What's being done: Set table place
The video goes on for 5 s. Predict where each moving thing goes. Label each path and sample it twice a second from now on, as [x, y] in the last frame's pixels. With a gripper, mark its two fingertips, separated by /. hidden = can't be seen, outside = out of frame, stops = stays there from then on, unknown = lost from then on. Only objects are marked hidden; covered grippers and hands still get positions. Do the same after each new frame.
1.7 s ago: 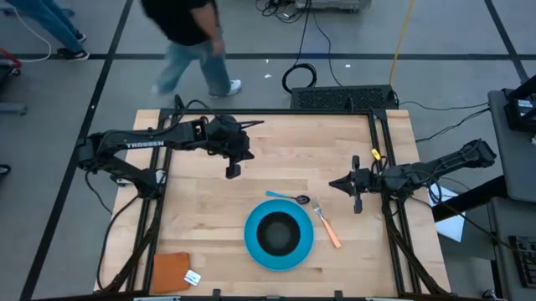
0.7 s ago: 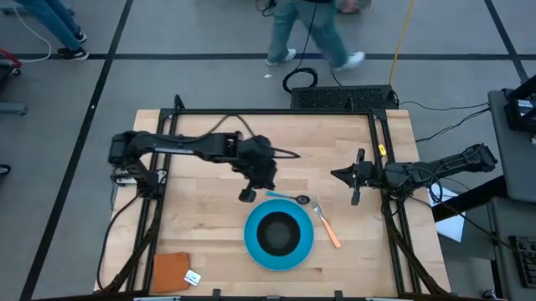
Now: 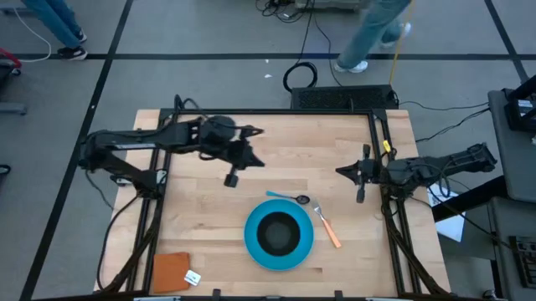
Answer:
robot's left gripper: [264, 164]/[264, 164] [249, 165]/[249, 165] [246, 160]/[246, 161] [246, 156]/[245, 158] [244, 158]/[244, 160] [244, 159]/[244, 160] [244, 159]/[243, 161] [242, 161]/[242, 162] stops
robot's right gripper: [335, 170]/[335, 170] [349, 174]/[349, 174] [349, 211]/[349, 211] [337, 229]/[337, 229] [330, 230]/[334, 227] [328, 231]/[332, 227] [327, 231]/[332, 228] [324, 232]/[326, 231] [328, 230]/[330, 230] [326, 234]/[327, 234] [324, 234]/[329, 234]

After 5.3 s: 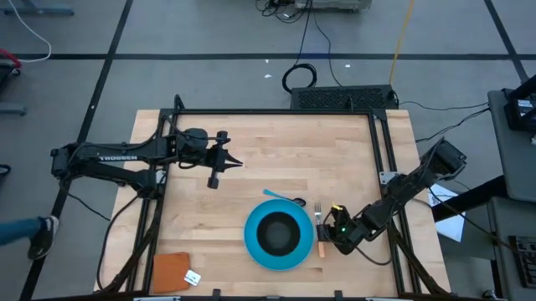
robot's left gripper: [242, 163]/[242, 165] [242, 164]/[241, 165] [236, 155]/[236, 157] [218, 144]/[218, 145] [228, 147]/[229, 149] [236, 151]/[236, 152] [242, 169]/[242, 171] [240, 186]/[240, 188] [238, 200]/[239, 207] [240, 209]/[241, 217] [245, 213]/[246, 222]
robot's right gripper: [324, 234]/[330, 234] [325, 218]/[329, 216] [321, 200]/[321, 200] [316, 184]/[316, 184] [316, 172]/[316, 172] stops

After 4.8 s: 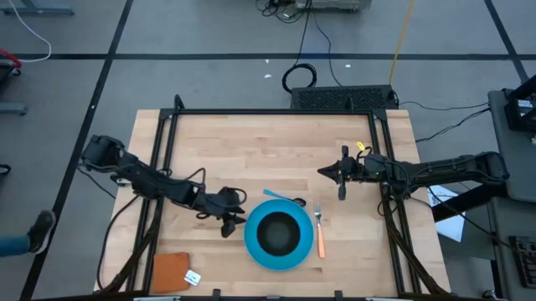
robot's left gripper: [245, 213]/[246, 221] [245, 212]/[247, 220] [246, 208]/[248, 216] [246, 189]/[248, 197] [245, 169]/[248, 177] stops
robot's right gripper: [317, 171]/[317, 171] [317, 171]/[317, 171] [317, 171]/[317, 171] [318, 174]/[318, 174] [318, 174]/[318, 174] [317, 182]/[317, 182] [312, 190]/[313, 187] [310, 194]/[311, 190] [308, 197]/[309, 194] [306, 201]/[308, 198] [306, 202]/[307, 199]

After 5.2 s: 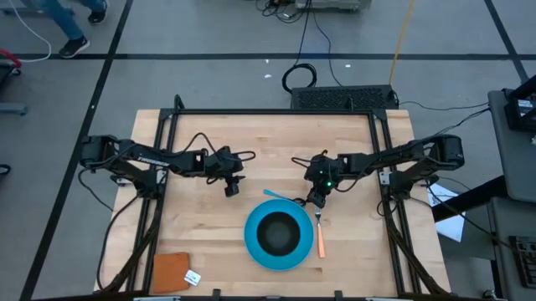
spoon with blue handle: [286, 197] [286, 197] [283, 197] [282, 198] [282, 198] [283, 198] [280, 208] stops
robot's right gripper: [306, 202]/[307, 199] [304, 203]/[305, 200] [302, 205]/[303, 202] [301, 203]/[302, 201] [300, 203]/[301, 201] [300, 205]/[301, 203] [299, 198]/[299, 198] [298, 191]/[298, 191] [300, 183]/[300, 183] stops

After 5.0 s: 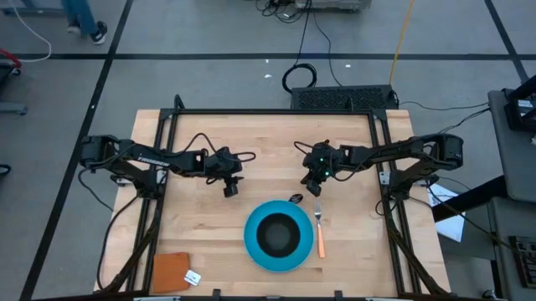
robot's right gripper: [301, 183]/[301, 183] [300, 183]/[300, 183] [300, 183]/[300, 183] [300, 186]/[300, 186] [304, 194]/[305, 190] [304, 195]/[305, 191] [303, 198]/[304, 194] stops

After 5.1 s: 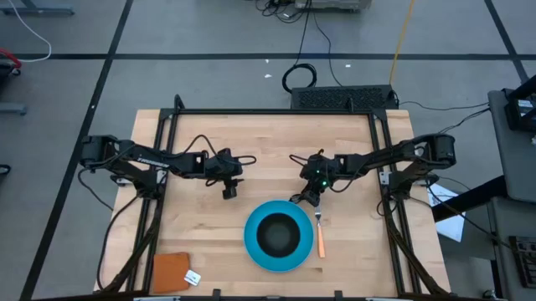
spoon with blue handle: [281, 208] [281, 207] [280, 203] [279, 198] [280, 185] [280, 171] [280, 162] [280, 159] stops
robot's left gripper: [242, 171]/[243, 180] [242, 171]/[243, 180] [242, 171]/[243, 180] [241, 171]/[242, 180] [241, 171]/[242, 180] [242, 172]/[243, 181] [253, 165]/[255, 175] [258, 156]/[261, 165] [261, 153]/[263, 163] [264, 159]/[265, 170] [264, 159]/[265, 169]
robot's right gripper: [299, 198]/[301, 194] [299, 200]/[300, 196] [298, 199]/[300, 196] [297, 200]/[298, 198] [294, 195]/[294, 195] [294, 177]/[294, 177] [302, 152]/[302, 152] stops

